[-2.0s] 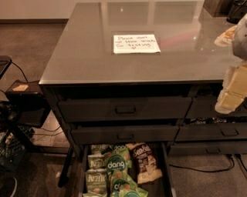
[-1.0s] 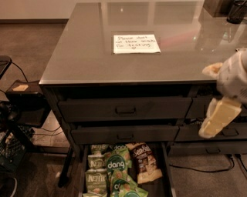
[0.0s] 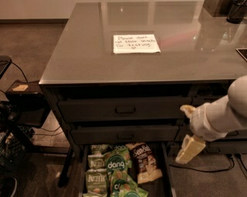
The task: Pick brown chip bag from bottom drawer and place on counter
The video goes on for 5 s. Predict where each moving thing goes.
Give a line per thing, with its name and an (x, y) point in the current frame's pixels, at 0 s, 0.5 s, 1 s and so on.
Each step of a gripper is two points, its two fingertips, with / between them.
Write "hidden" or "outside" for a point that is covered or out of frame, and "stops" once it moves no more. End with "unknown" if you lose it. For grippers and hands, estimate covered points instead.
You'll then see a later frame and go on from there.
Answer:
robot gripper: (181, 108)/(179, 162) (178, 117)/(175, 169) (177, 119)/(176, 170) (175, 123)/(177, 171) (173, 127)/(175, 171) (172, 132)/(173, 174) (171, 138)/(171, 177) (170, 139)/(169, 177) (167, 143)/(165, 179) (161, 146)/(159, 180) (158, 147)/(156, 182)

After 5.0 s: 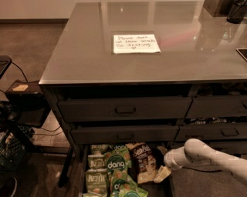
robot gripper: (158, 147)/(156, 182) (156, 149)/(154, 184) (154, 150)/(152, 184) (152, 150)/(149, 183) (152, 149)/(147, 180) (152, 149)/(145, 177) (152, 150)/(144, 176) (151, 151)/(143, 175) (150, 152)/(143, 172) (148, 156)/(144, 167) (147, 158)/(145, 164)

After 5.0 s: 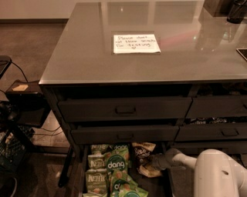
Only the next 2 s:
brown chip bag: (146, 160) (150, 161) (152, 164) (156, 168) (162, 171)
robot gripper: (147, 158)/(145, 164) (150, 160)/(148, 165) (153, 162)/(151, 169) (158, 166)/(156, 173) (164, 169)/(162, 175)

